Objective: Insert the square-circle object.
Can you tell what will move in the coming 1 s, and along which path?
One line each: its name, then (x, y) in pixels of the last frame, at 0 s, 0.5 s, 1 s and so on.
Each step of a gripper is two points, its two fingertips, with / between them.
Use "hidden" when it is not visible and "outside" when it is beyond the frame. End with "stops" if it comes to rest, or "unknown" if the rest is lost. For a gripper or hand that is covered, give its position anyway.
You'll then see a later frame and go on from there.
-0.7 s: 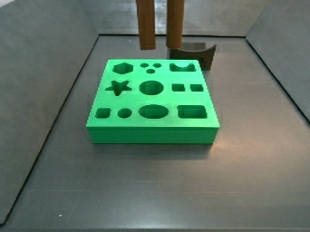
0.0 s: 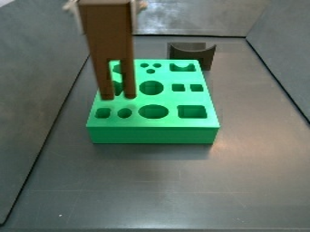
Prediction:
brown square-circle peg: (109, 45) (95, 59) (106, 74)
robot gripper: (82, 34)/(135, 33) (67, 50)/(121, 49) (81, 67)/(131, 67)

